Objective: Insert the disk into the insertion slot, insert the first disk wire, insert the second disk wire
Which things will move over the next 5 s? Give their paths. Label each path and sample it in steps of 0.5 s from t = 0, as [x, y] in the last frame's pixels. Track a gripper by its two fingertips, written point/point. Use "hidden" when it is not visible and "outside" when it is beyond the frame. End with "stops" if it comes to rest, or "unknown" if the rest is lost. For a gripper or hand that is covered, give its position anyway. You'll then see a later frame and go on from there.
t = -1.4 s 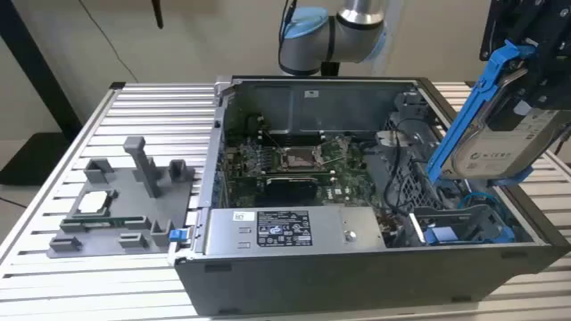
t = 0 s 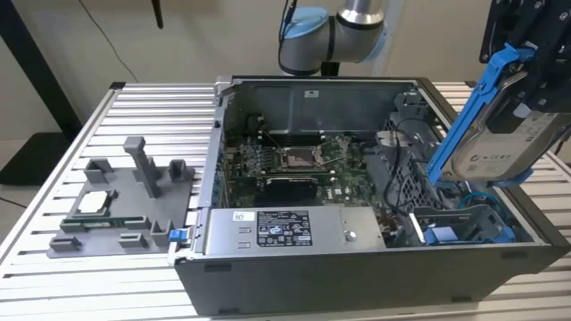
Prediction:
hard disk in blue caddy: [503, 123] [501, 128] [500, 134] [498, 139] [497, 141] [496, 142] [496, 142] [493, 147] [491, 154] [489, 160] [486, 165]
gripper: [492, 122]/[492, 122] [491, 128]/[491, 128] [489, 134]/[489, 134] [487, 139]/[487, 139] [486, 141]/[486, 141] [486, 141]/[486, 141] [486, 141]/[486, 141] [484, 145]/[484, 145] [484, 152]/[484, 152] [481, 158]/[481, 158] [479, 163]/[479, 163]

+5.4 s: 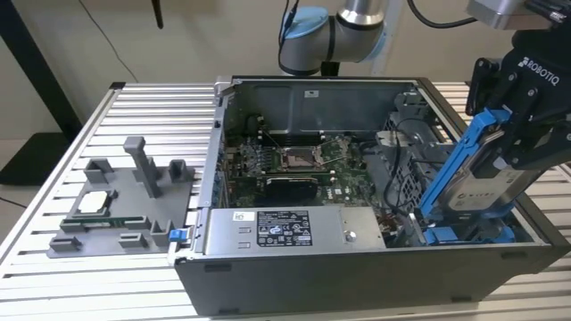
hard disk in blue caddy: [484, 170] [480, 175] [478, 180] [476, 185] [474, 189] [472, 192] [470, 196] [469, 199] [467, 201] [457, 220] [451, 231]
gripper: [477, 167]/[477, 167] [474, 172]/[474, 172] [472, 176]/[472, 176] [469, 181]/[469, 181] [465, 186]/[465, 186] [462, 191]/[462, 191] [458, 195]/[458, 195] [458, 196]/[458, 196] [453, 183]/[468, 205] [446, 164]/[483, 219] [446, 164]/[483, 219]

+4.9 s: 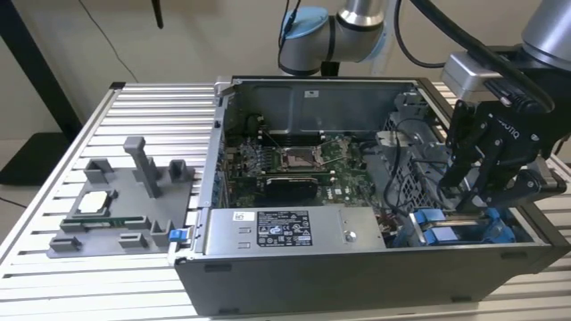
gripper: [446, 164]/[483, 219] [446, 164]/[484, 219] [449, 158]/[488, 213] [455, 148]/[496, 203] [460, 143]/[502, 197] [457, 140]/[497, 192] [451, 139]/[489, 190] [446, 138]/[482, 187] stops

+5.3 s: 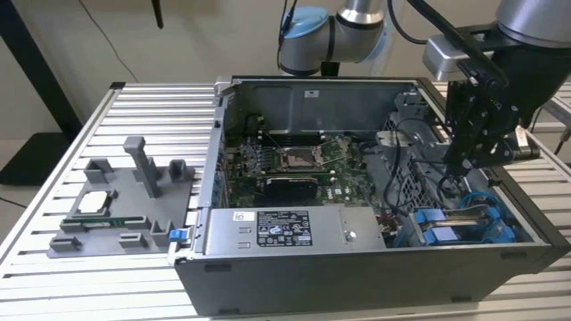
black disk wire: [430, 167] [430, 167] [430, 167] [430, 167] [431, 167] [433, 169] [436, 171] [439, 173] [442, 175] [446, 178] [449, 180]
gripper: [455, 166]/[455, 166] [455, 165]/[455, 165] [454, 165]/[454, 165] [454, 165]/[454, 165] [456, 167]/[456, 167] [458, 170]/[458, 170] [462, 175]/[462, 175] [466, 179]/[466, 179] [470, 183]/[470, 183] [473, 188]/[473, 188] [475, 192]/[475, 192]

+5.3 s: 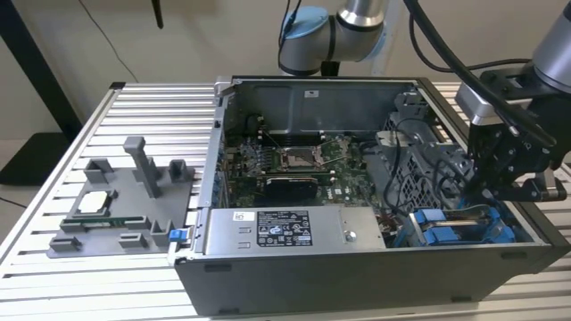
gripper: [475, 194]/[475, 194] [475, 196]/[475, 196] [475, 196]/[475, 196] [474, 199]/[474, 199] [474, 201]/[474, 201] [474, 203]/[474, 203] [474, 203]/[474, 203] [474, 204]/[474, 204] stops

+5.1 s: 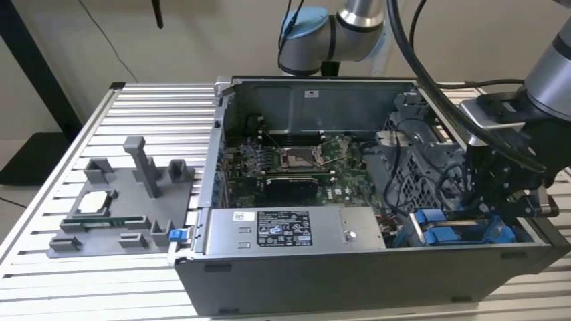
gripper: [472, 208]/[472, 208] [462, 176]/[496, 230] [466, 170]/[501, 225] [469, 165]/[506, 219] [472, 157]/[509, 211] [472, 152]/[510, 205] [475, 149]/[512, 201] [481, 147]/[518, 199] stops

